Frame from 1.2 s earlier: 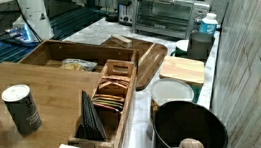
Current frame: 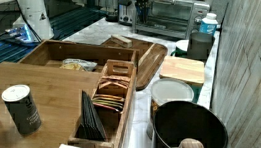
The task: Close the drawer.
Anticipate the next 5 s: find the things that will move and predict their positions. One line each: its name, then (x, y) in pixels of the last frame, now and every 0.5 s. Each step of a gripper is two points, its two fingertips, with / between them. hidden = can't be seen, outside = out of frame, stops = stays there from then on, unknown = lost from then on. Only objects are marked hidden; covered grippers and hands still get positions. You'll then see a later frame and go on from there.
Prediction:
wooden drawer: (80, 58) (80, 58) (80, 58) (80, 58) (80, 58) (76, 63) (66, 76) (58, 85) hidden hidden hidden
black robot gripper: (141, 22)/(145, 23) (128, 34)/(131, 34) (117, 41)/(120, 42) (103, 44)/(106, 45) (90, 47)/(93, 47) (89, 51)/(92, 52) (83, 63)/(86, 63) (78, 72)/(81, 72) (75, 74)/(79, 74) stops

